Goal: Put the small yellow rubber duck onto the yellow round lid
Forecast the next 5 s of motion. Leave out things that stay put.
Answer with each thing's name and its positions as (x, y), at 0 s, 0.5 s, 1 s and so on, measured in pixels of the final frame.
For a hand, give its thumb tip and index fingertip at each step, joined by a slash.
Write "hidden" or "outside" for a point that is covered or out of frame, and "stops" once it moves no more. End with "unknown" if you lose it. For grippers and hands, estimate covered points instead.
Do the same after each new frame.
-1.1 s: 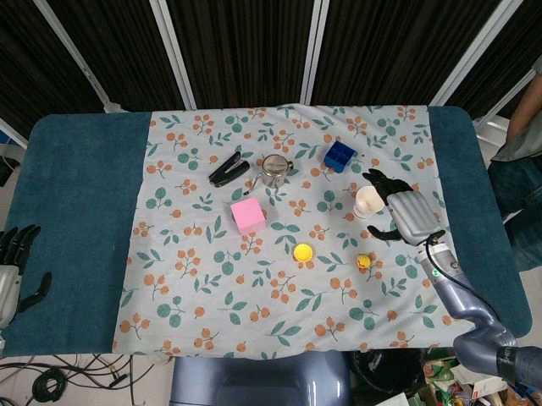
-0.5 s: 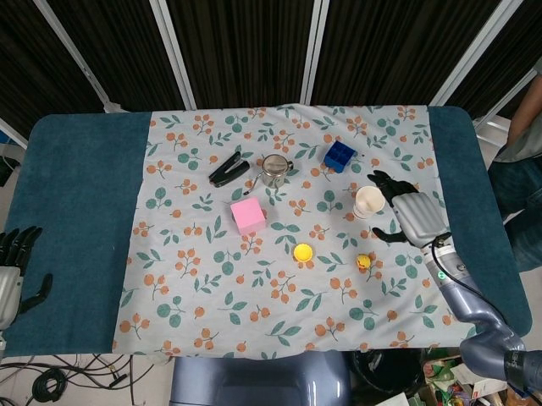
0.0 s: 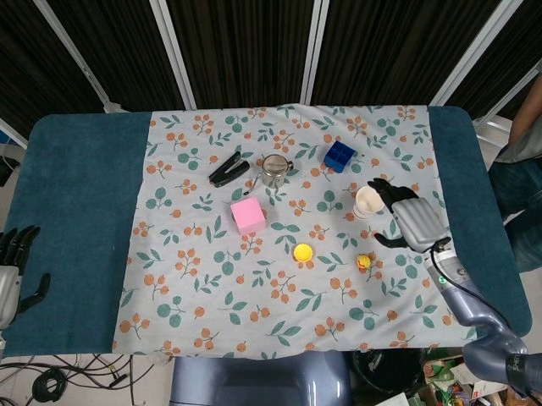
small yellow rubber duck: (363, 262) (363, 262) (363, 262) (364, 263) (365, 266) (360, 263) (337, 252) (310, 247) (301, 250) stops
right hand: (376, 235)/(368, 183) (379, 262)/(365, 215) (378, 278)/(361, 242) (371, 276)/(360, 252) (368, 274)/(360, 258) (362, 271)/(355, 255) (338, 261)/(331, 245) (312, 256)/(304, 240) (303, 258)/(295, 242) (303, 259)/(294, 241) (307, 262)/(293, 237)

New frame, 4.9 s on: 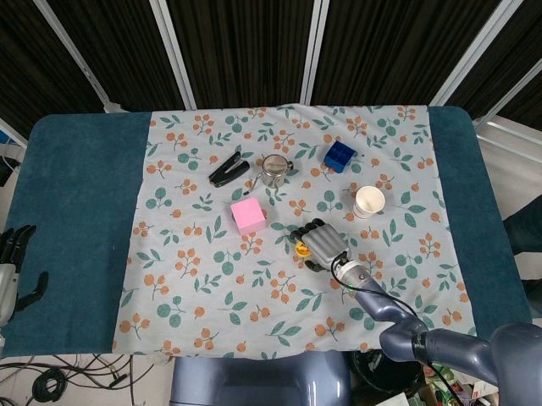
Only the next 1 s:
right hand: (306, 262)/(293, 239) (313, 259)/(295, 225) (383, 245)/(370, 198)

